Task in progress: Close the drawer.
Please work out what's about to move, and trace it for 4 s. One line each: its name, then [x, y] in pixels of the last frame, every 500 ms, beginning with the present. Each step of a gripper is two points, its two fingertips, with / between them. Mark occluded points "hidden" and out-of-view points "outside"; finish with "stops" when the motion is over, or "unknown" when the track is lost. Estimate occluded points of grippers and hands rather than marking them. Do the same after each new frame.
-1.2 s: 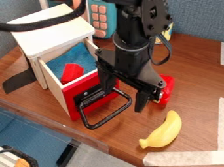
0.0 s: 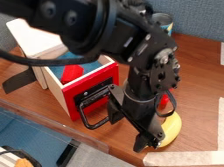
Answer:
red-fronted wooden drawer with black handle: [80, 80] [80, 80] [79, 79] [70, 72] [65, 66] [59, 58] [57, 55] [55, 53] [54, 52]
red block: [72, 74] [72, 74] [71, 73] [65, 67] [60, 62] [55, 56] hidden hidden hidden
black robot gripper: [114, 122]/[137, 151] [113, 130]/[134, 158] [110, 133]/[129, 159] [96, 124]/[115, 145] [88, 123]/[107, 141] [77, 116]/[97, 132] [75, 113]/[94, 128] [75, 112]/[94, 127] [75, 111]/[95, 127]

